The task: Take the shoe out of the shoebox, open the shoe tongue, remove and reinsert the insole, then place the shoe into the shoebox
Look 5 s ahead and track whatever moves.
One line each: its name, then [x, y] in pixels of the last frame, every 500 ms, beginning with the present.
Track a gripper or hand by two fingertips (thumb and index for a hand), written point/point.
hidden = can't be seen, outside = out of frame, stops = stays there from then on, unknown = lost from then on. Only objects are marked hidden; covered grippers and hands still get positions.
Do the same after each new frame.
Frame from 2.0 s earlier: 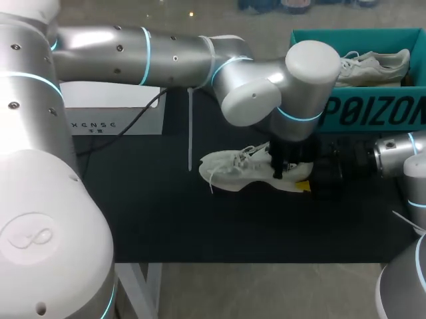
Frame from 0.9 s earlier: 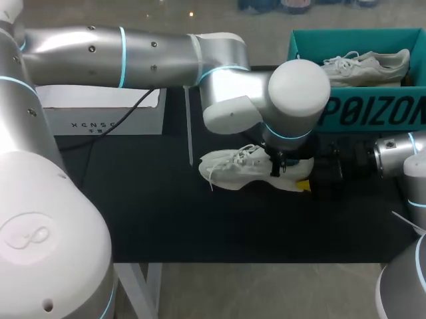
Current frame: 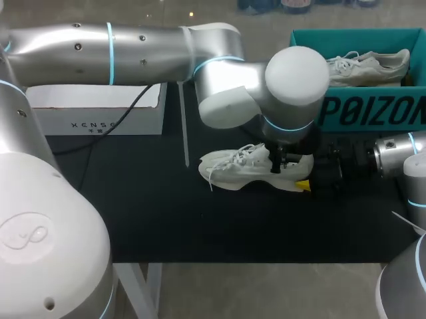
robot's left gripper: [275, 156]/[275, 156] [280, 158]/[279, 166] [278, 165]/[277, 173] [278, 172]/[277, 174] [275, 169]/[275, 169] [277, 157]/[277, 157] [278, 156]/[278, 156] [277, 161]/[277, 161] [277, 167]/[277, 167] [278, 164]/[277, 170] [279, 163]/[277, 172]

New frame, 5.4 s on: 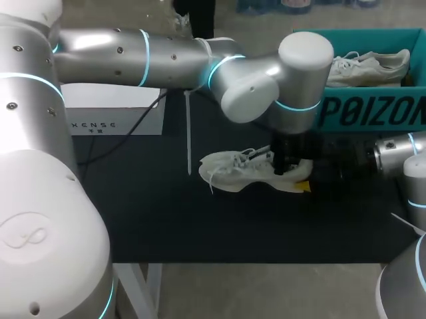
human hand: outside outside [382, 43]/[391, 52] [385, 58]/[390, 62] outside outside outside outside outside outside outside
robot's left gripper: [279, 171]/[277, 179] [277, 173]/[276, 175] [275, 170]/[275, 171] [277, 160]/[277, 160] [275, 154]/[275, 154] [273, 147]/[273, 147] [278, 149]/[278, 149] [296, 155]/[296, 155] [295, 156]/[295, 156] [293, 155]/[293, 160] [290, 152]/[290, 159]

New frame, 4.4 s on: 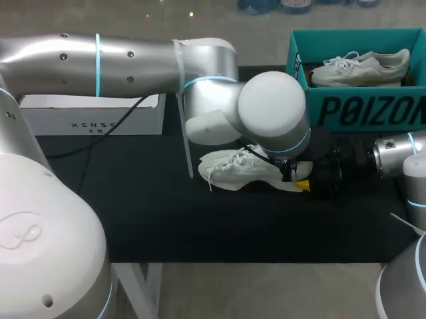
blue insole: hidden hidden hidden hidden [320, 116] [307, 68] [288, 40] [275, 27] [256, 11] [243, 1] [241, 1]
robot's left gripper: [293, 156]/[293, 159] [290, 152]/[290, 160] [294, 153]/[294, 154] [313, 146]/[313, 147] [335, 108]/[336, 110] [308, 50]/[308, 52] [288, 26]/[288, 28] [279, 12]/[279, 13] outside outside outside

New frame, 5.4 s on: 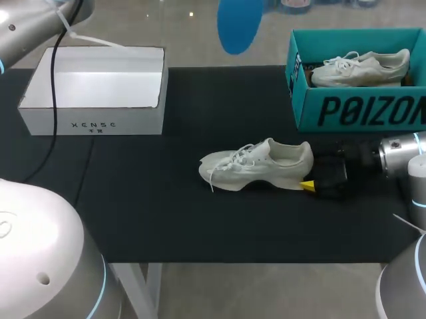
robot's right gripper: [300, 185]/[299, 160] [320, 174]/[318, 149] [343, 151]/[339, 125] [333, 141]/[330, 113] [334, 143]/[330, 116] [337, 145]/[332, 118] [336, 145]/[332, 117] [336, 145]/[332, 117] [336, 145]/[332, 117] [336, 145]/[331, 118] [317, 143]/[313, 116]

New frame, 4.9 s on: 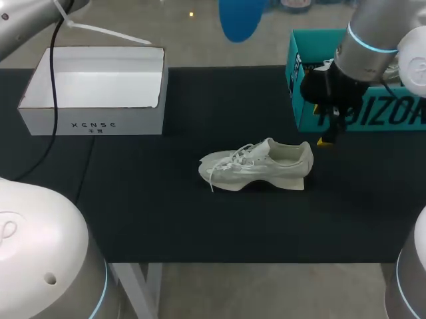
white sneaker: [258, 166] [258, 166] [258, 166] [258, 166] [258, 166] [257, 167] [263, 164] [270, 160] [278, 156] [279, 150] [280, 144]
robot's right gripper: [321, 144]/[318, 116] [304, 144]/[302, 118] [296, 152]/[294, 128] [289, 161]/[287, 138] [287, 162]/[286, 148] [285, 157]/[285, 155] [296, 141]/[296, 140] [304, 137]/[304, 135] [304, 137]/[304, 136] [305, 145]/[306, 144] [310, 148]/[312, 147]

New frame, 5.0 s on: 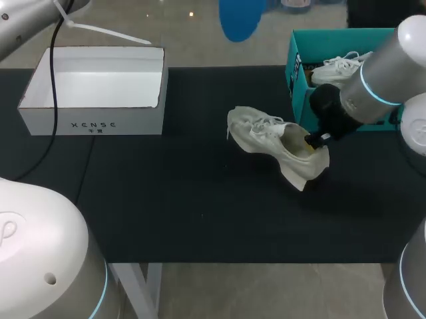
white sneaker: [280, 144] [280, 145] [280, 147] [280, 152] [280, 164] [280, 176] [279, 180] stops
robot's right gripper: [310, 148]/[312, 147] [311, 150]/[312, 150] [308, 164]/[310, 164] [307, 167]/[309, 167] [309, 175]/[311, 175] [303, 195]/[305, 196] [294, 195]/[301, 197] [283, 174]/[314, 178] [289, 161]/[323, 164] [293, 155]/[325, 161] [296, 131]/[320, 149]

